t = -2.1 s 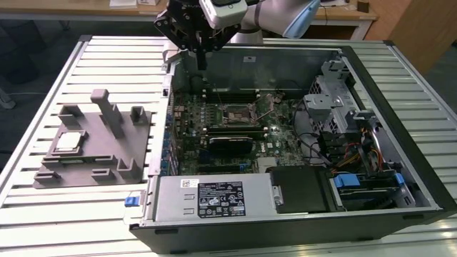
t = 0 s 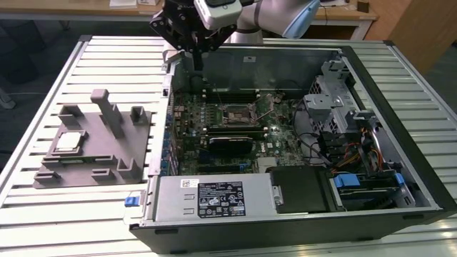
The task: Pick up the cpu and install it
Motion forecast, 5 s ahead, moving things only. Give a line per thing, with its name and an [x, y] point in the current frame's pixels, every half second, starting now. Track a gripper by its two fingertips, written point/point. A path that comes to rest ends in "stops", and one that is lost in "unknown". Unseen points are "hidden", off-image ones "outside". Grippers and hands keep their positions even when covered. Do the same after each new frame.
gripper: [200, 74]/[199, 74] [199, 74]/[198, 74] [198, 74]/[198, 74] [197, 74]/[197, 74] [196, 74]/[196, 74] [196, 74]/[195, 74] [195, 74]/[194, 74] [193, 75]/[193, 75] [191, 75]/[191, 75] [188, 75]/[188, 75] [183, 75]/[183, 75]

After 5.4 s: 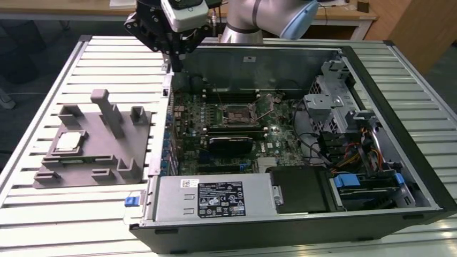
gripper: [179, 75]/[178, 75] [174, 75]/[174, 75] [170, 75]/[170, 75] [167, 76]/[166, 76] [164, 76]/[163, 76] [161, 76]/[161, 76] [158, 76]/[158, 76] [155, 76]/[155, 76] [152, 76]/[152, 76] [148, 77]/[147, 77] [142, 77]/[142, 77]

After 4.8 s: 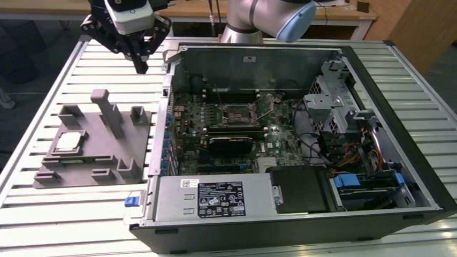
gripper: [145, 77]/[144, 77] [138, 77]/[138, 77] [128, 77]/[128, 77] [119, 78]/[119, 78] [112, 78]/[112, 78] [104, 78]/[104, 78] [97, 79]/[97, 79] [89, 79]/[88, 79] [79, 79]/[79, 79] [71, 80]/[70, 80] [62, 80]/[62, 80]

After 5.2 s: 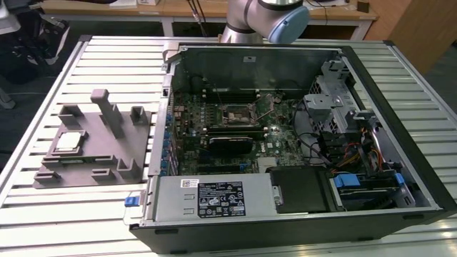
gripper: [59, 80]/[59, 80] [49, 80]/[49, 80] [39, 81]/[39, 81] [28, 82]/[28, 82] [19, 82]/[18, 82] [15, 83]/[14, 83] [16, 85]/[16, 85] [18, 90]/[18, 90] [21, 93]/[21, 93] [23, 96]/[23, 96] [25, 98]/[24, 98]

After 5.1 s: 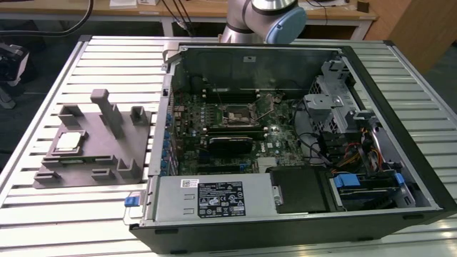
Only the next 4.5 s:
gripper: [25, 99]/[25, 99] [27, 102]/[26, 102] [34, 106]/[23, 106] [41, 109]/[19, 109] [47, 111]/[18, 111] [53, 113]/[20, 114] [55, 116]/[23, 117] [57, 118]/[26, 119] stops

